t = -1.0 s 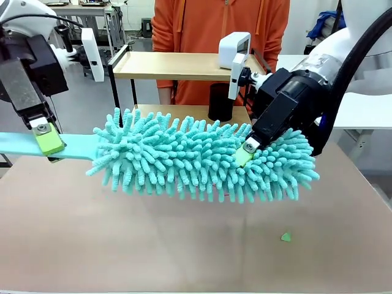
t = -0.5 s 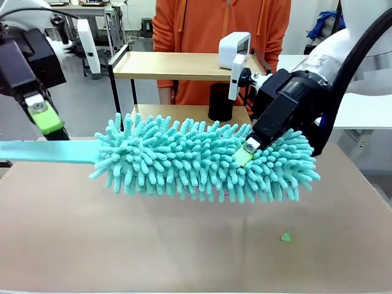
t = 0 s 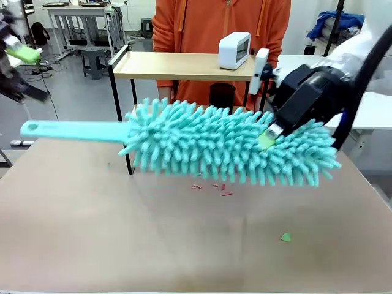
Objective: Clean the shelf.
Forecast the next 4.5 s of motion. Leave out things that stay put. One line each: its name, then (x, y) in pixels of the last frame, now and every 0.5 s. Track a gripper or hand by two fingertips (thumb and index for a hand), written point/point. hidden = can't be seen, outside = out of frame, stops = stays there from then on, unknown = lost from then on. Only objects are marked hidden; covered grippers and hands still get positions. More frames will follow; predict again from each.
turquoise microfiber duster: (197, 142) (311, 48) (331, 72) (351, 96) (362, 110) (361, 110) (359, 110) (337, 84) (258, 22) (224, 26)
human hand on the right: outside outside outside outside (280, 109)/(287, 119) (297, 100)/(300, 109) (315, 92)/(312, 100) (294, 86)/(291, 94) outside outside
robot's left gripper: (34, 62)/(48, 99) outside (0, 29)/(7, 68) outside/(4, 67) outside/(4, 67) outside/(4, 67) outside/(4, 67) outside/(4, 67) (47, 71)/(50, 107) (86, 110)/(92, 142)
robot's right gripper: (252, 155)/(255, 149) (342, 54)/(350, 44) outside (389, 106)/outside (371, 120)/(373, 114) (373, 119)/(375, 112) (372, 131)/(382, 101) (369, 132)/(382, 96) (349, 127)/(363, 89) (281, 132)/(289, 96)

